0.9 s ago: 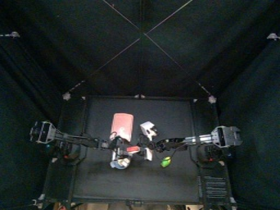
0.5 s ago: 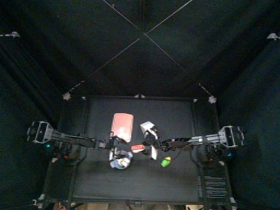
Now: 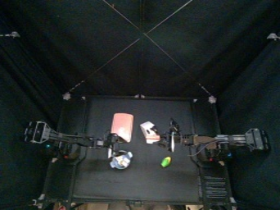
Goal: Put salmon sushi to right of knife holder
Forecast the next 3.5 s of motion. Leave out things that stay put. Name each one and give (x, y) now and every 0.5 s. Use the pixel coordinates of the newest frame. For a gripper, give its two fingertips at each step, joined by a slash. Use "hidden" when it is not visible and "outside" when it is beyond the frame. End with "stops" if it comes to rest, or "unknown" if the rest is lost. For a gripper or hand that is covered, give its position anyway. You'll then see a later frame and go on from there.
salmon sushi: (153, 139) (164, 123) (175, 117) (175, 123) (172, 127) (170, 129) (169, 131) (168, 131)
right gripper: (154, 142)/(154, 137) (164, 126)/(166, 121) (173, 120)/(177, 117) (174, 126)/(178, 124) (171, 129)/(175, 127) (168, 131)/(173, 130) (167, 132)/(172, 131) (166, 132)/(172, 131)

